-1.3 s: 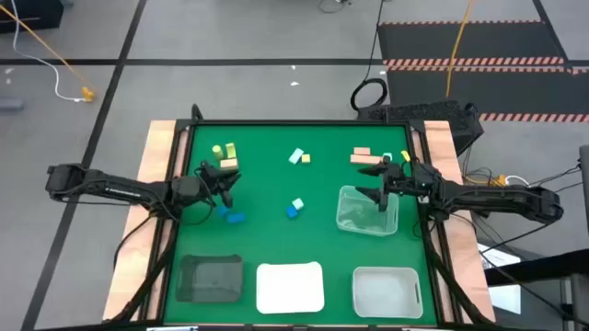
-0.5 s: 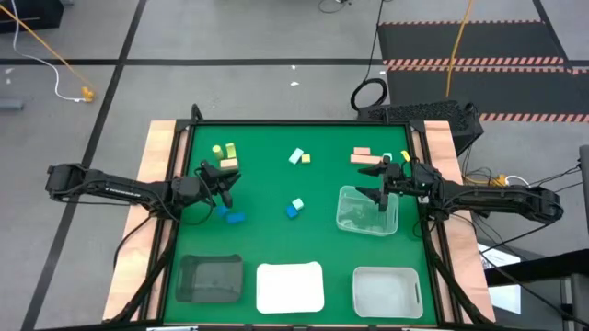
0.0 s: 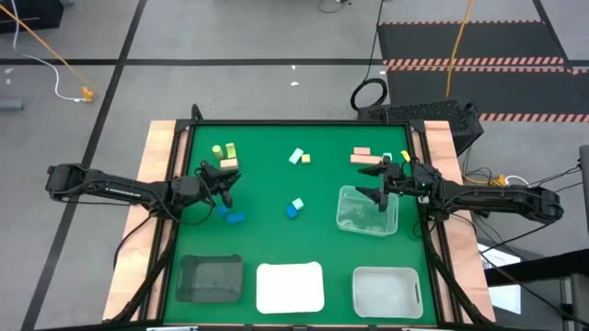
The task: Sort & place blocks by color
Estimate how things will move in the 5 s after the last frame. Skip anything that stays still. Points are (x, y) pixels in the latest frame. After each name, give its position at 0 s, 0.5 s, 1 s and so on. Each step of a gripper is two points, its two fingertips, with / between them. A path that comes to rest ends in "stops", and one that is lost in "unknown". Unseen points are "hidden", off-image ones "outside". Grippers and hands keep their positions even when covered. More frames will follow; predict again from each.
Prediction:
robot's right gripper: (356, 189)/(358, 174) (356, 189)/(358, 174) (357, 186)/(359, 170) (364, 161)/(366, 154) (366, 156)/(366, 155) (372, 147)/(371, 150) (379, 133)/(377, 133) (367, 122)/(378, 120) (373, 150)/(390, 151) (378, 157)/(395, 157) (383, 155)/(399, 155)

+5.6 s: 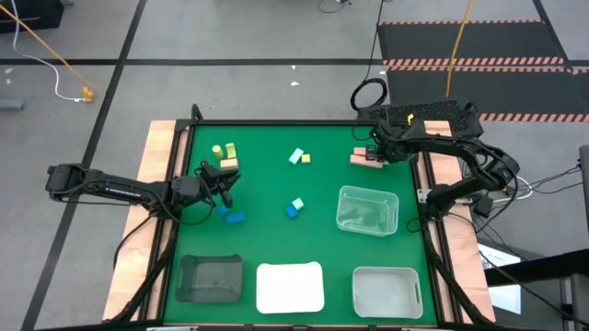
mint green cube: (387, 157) hidden (351, 154) (361, 199) (354, 222) (349, 222) stops
robot's right gripper: (383, 159)/(390, 159) (379, 153)/(385, 154) (349, 152)/(353, 152) (353, 207)/(356, 205) (361, 214)/(366, 203) (361, 170)/(372, 159) (365, 168)/(376, 159) (366, 169)/(376, 160) (370, 167)/(373, 164) (369, 169)/(373, 163) (364, 164)/(372, 154)

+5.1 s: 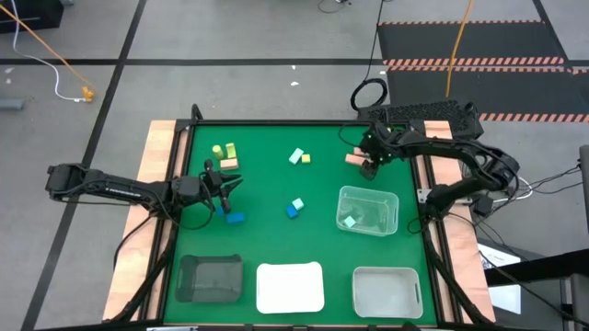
long pink block: (362, 162) (362, 162) (360, 160) (354, 170) (369, 239) (392, 280) (390, 290) stops
robot's left gripper: (242, 176)/(243, 180) (242, 176)/(243, 180) (242, 176)/(243, 180) (242, 176)/(243, 180) (242, 176)/(243, 180) (242, 176)/(243, 180) (242, 176)/(243, 179) (242, 171)/(244, 174) (237, 158)/(238, 161) (234, 144)/(234, 148) (230, 133)/(232, 135)
robot's right gripper: (364, 165)/(371, 155) (363, 169)/(369, 162) (362, 166)/(365, 162) (357, 178)/(359, 175) (376, 245)/(375, 241) (402, 284)/(400, 279) (404, 290)/(401, 279) (379, 285)/(378, 276) (344, 242)/(348, 237) (334, 217)/(338, 213) (331, 200)/(336, 196)

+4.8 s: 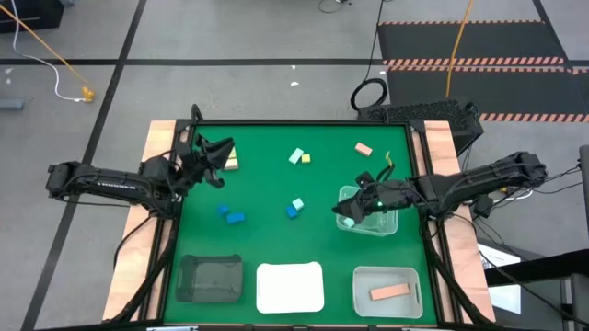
robot's left gripper: (233, 138)/(234, 141) (236, 134)/(238, 136) (229, 122)/(232, 123) (229, 122)/(232, 123) (223, 139)/(227, 141) (218, 145)/(221, 146) (214, 140)/(215, 140) (208, 141)/(220, 143) (212, 146)/(224, 147) stops
robot's right gripper: (332, 208)/(337, 203) (327, 188)/(331, 183) (326, 178)/(329, 172) stops

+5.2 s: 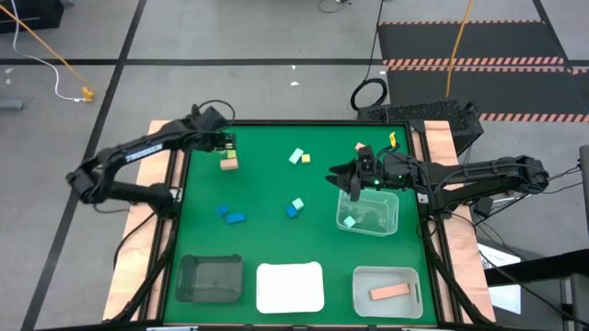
yellow-green cylinder: (220, 145) (253, 161) (247, 233) (200, 273) (198, 274) (207, 273) (208, 264) stops
blue rectangular block: (236, 218) (236, 218) (236, 218) (236, 218) (236, 218) (236, 218) (236, 218) hidden hidden hidden (245, 231)
robot's left gripper: (215, 142)/(222, 142) (248, 157)/(251, 158) (243, 228)/(245, 229) (196, 264)/(203, 266) (193, 266)/(200, 269) (204, 266)/(216, 271) (239, 222)/(246, 234) (239, 207)/(241, 222) (237, 207)/(238, 221) (237, 213)/(238, 219) (267, 210)/(269, 216)
robot's right gripper: (326, 177)/(329, 169) (320, 177)/(325, 169) (314, 186)/(318, 176) (313, 188)/(316, 177) stops

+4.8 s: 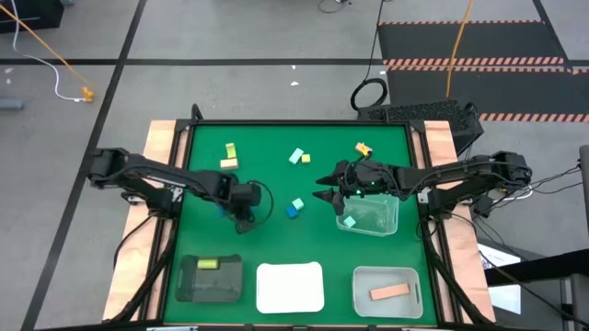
blue rectangular block: (236, 218) (260, 250) (271, 274) (275, 290) (282, 291) stops
robot's left gripper: (249, 209)/(251, 215) (281, 239)/(279, 247) (274, 286)/(271, 294) (279, 282)/(275, 294) (289, 263)/(285, 277) (294, 238)/(293, 247) (289, 233)/(287, 243) (278, 230)/(277, 239) (267, 228)/(265, 237) (260, 217)/(260, 226) (253, 179)/(260, 185)
robot's right gripper: (313, 192)/(316, 182) (313, 194)/(316, 185) (313, 195)/(316, 186) (313, 197)/(315, 188) (313, 197)/(315, 187) (313, 199)/(315, 188) (308, 200)/(309, 188) (300, 203)/(301, 190) (294, 205)/(297, 193) stops

